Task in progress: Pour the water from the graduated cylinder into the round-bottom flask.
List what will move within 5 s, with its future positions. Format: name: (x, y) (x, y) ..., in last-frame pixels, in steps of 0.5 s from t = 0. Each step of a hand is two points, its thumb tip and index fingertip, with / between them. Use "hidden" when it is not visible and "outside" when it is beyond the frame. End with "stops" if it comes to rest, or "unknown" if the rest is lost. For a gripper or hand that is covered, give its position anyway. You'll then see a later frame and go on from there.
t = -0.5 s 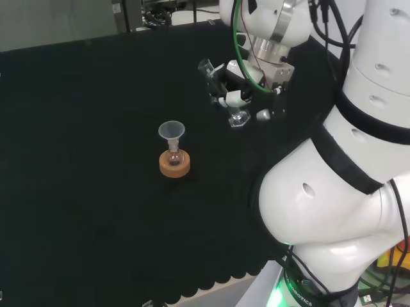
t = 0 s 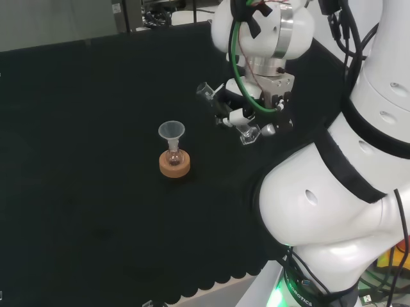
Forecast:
clear graduated cylinder: (226, 111) (220, 113) (214, 115) (210, 116) (209, 117) (208, 118) (209, 118) (209, 119) (208, 118) (208, 116) (205, 116)
black and white robot hand: (216, 111)/(215, 97) (210, 113)/(208, 100) (204, 115)/(201, 103) (201, 118)/(198, 106) (201, 119)/(198, 107) (201, 121)/(198, 109) (202, 122)/(199, 111) (204, 123)/(199, 113) (203, 122)/(199, 111) stops

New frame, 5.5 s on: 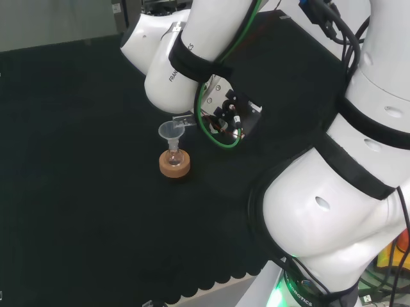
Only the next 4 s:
clear graduated cylinder: (203, 116) (204, 116) (208, 116) (207, 115) (208, 115) (203, 114) (205, 113) (207, 108) (208, 104)
black and white robot hand: (199, 122)/(194, 111) (200, 122)/(195, 111) (203, 122)/(199, 111) (203, 121)/(198, 110) (203, 121)/(199, 110) (199, 120)/(194, 110) (201, 119)/(196, 108) (202, 113)/(197, 102) (201, 107)/(198, 95)

